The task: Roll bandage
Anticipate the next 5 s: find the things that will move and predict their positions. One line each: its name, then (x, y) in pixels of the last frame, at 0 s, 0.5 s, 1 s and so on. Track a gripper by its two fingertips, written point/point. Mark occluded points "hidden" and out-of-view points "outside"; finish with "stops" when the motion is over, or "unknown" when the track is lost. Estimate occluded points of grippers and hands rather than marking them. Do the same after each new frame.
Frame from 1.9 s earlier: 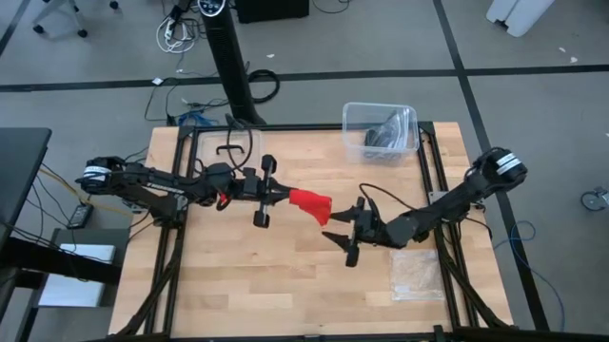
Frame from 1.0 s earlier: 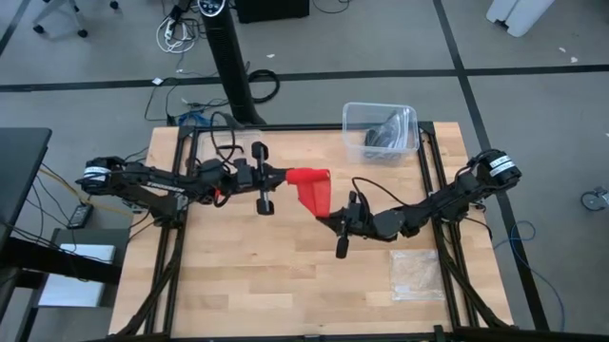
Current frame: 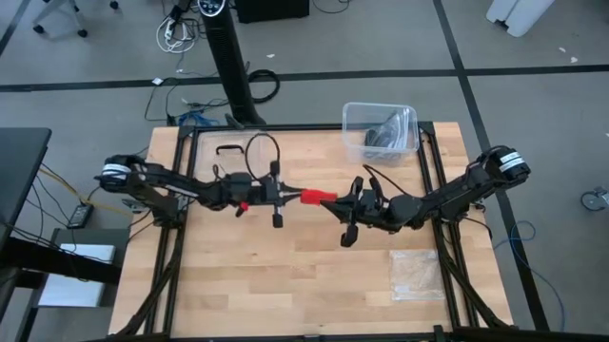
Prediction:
red bandage: (318, 198) (319, 207) (321, 216) (323, 216) (321, 220) (320, 225) (319, 230) (317, 235) stops
robot's left gripper: (307, 193)/(307, 193) (308, 210)/(308, 210) (307, 217)/(307, 217) (307, 222)/(307, 222) (306, 223)/(306, 223) (306, 226)/(306, 226) stops
robot's right gripper: (321, 201)/(321, 201) (321, 195)/(322, 194) (326, 203)/(329, 194) (328, 195)/(331, 187) (326, 199)/(327, 190) (327, 213)/(326, 202) (327, 218)/(326, 209) (329, 231)/(327, 220) (328, 231)/(326, 221) (313, 231)/(313, 220) (313, 230)/(313, 229)

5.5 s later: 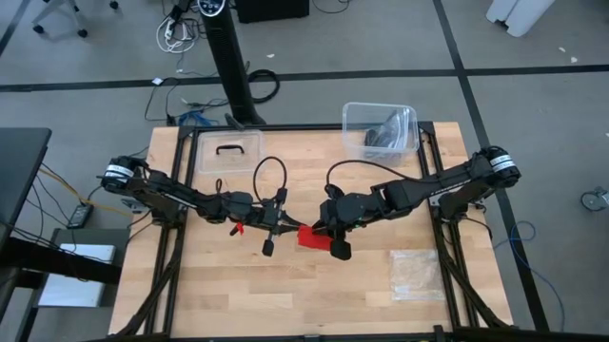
robot's right gripper: (313, 233)/(313, 228) (315, 233)/(315, 229) (317, 223)/(317, 223) (321, 210)/(321, 210) (312, 227)/(312, 219) (307, 231)/(307, 224) (307, 233)/(306, 226) (304, 232)/(303, 230) (308, 222)/(308, 222) (313, 215)/(313, 214) (316, 204)/(316, 204)

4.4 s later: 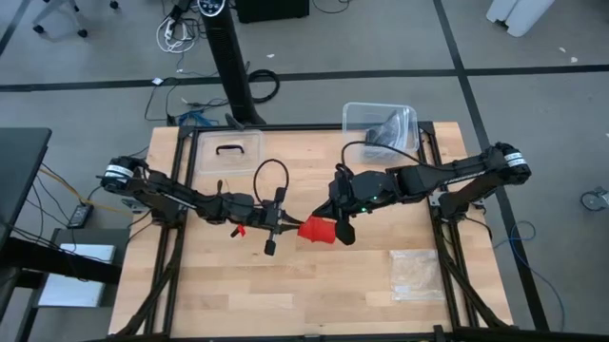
red bandage: (318, 230) (319, 233) (321, 236) (320, 239) (318, 244) (317, 249) (316, 254) (316, 253) (317, 249) stops
robot's left gripper: (305, 227)/(305, 227) (304, 236)/(304, 236) (307, 235)/(307, 235) (308, 234)/(308, 234) (306, 238)/(306, 238) (307, 240)/(307, 240) (306, 246)/(306, 246) stops
robot's right gripper: (313, 214)/(313, 214) (315, 206)/(315, 206) (315, 210)/(315, 210) (317, 225)/(317, 222) (327, 223)/(327, 213) (333, 214)/(333, 211) (330, 244)/(330, 234) (316, 253)/(316, 243) (318, 243)/(318, 242) (326, 230)/(326, 230) (324, 233)/(324, 233)

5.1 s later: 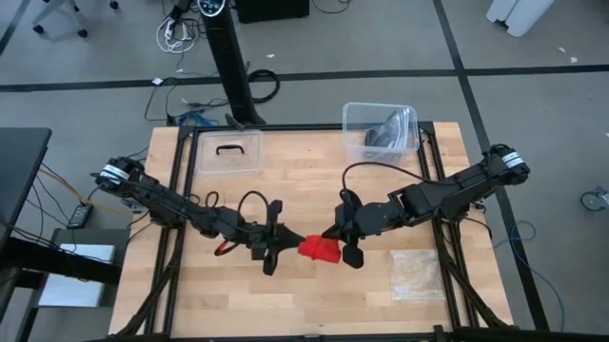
red bandage: (320, 248) (320, 247) (324, 245) (319, 247) (315, 249) (312, 246) (313, 227) (314, 207) (314, 207) (311, 198) (310, 194)
robot's left gripper: (306, 243)/(306, 243) (306, 241)/(306, 241) (306, 245)/(306, 245) (306, 238)/(306, 238) (305, 232)/(305, 232) (303, 228)/(303, 228) (301, 216)/(301, 216) (299, 199)/(299, 199) (301, 204)/(301, 204) (298, 196)/(298, 196) (297, 192)/(297, 192)
robot's right gripper: (323, 236)/(323, 236) (326, 237)/(326, 237) (333, 228)/(333, 228) (319, 246)/(319, 245) (317, 255)/(316, 250) (316, 257)/(314, 248) (317, 249)/(316, 244) (312, 243)/(312, 243) (320, 244)/(320, 238) (313, 226)/(316, 209) (308, 211)/(311, 196)

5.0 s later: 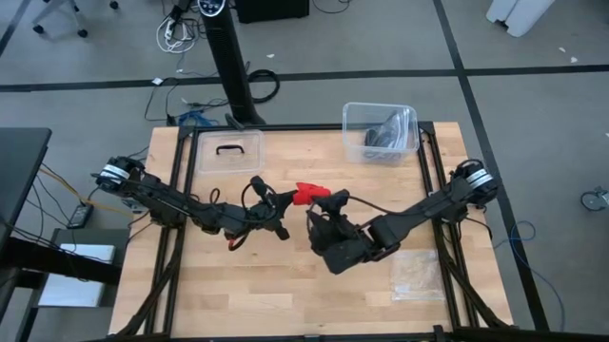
red bandage: (310, 194) (310, 194) (311, 196) (314, 204) (322, 216) (319, 220) (316, 225) (314, 228) (315, 234) stops
robot's left gripper: (297, 192)/(297, 192) (297, 193)/(297, 193) (297, 193)/(297, 193) (297, 199)/(298, 201) (292, 210)/(293, 213) (299, 214)/(299, 214) (312, 220)/(312, 220) (310, 220)/(310, 220) (305, 221)/(305, 221) (299, 223)/(299, 223) (298, 227)/(298, 227)
robot's right gripper: (308, 211)/(311, 196) (311, 204)/(315, 187) (311, 200)/(312, 193) (315, 206)/(315, 202) (324, 218)/(324, 214) (320, 219)/(319, 215) (318, 228)/(316, 218) (318, 234)/(315, 219) (313, 233)/(313, 227) (311, 231)/(311, 231) (305, 228)/(305, 228)

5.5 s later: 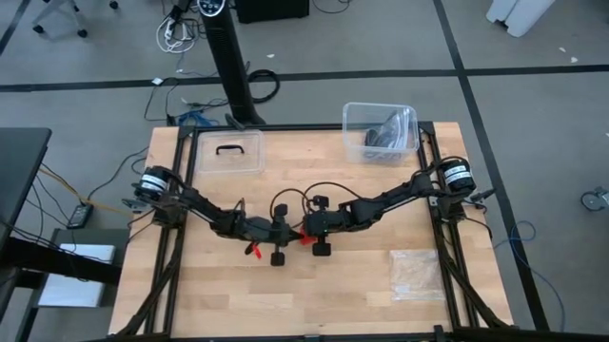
red bandage: (312, 234) (312, 234) (312, 234) (313, 233) (314, 233) (314, 233) (313, 230) (311, 222) (311, 219) stops
robot's left gripper: (304, 237)/(304, 237) (306, 236)/(306, 236) (306, 236)/(306, 236) (305, 236)/(305, 236) (305, 236)/(305, 236) (305, 236)/(305, 236) (306, 236)/(306, 236) (307, 234)/(307, 234) (299, 217)/(299, 217) (306, 213)/(306, 213) (310, 216)/(310, 216)
robot's right gripper: (306, 229)/(306, 229) (305, 228)/(305, 228) (306, 229)/(306, 227) (315, 224)/(315, 223) (316, 222)/(316, 222) (311, 230)/(311, 229) (315, 242)/(315, 242) (315, 233)/(315, 233) (314, 227)/(314, 227) stops

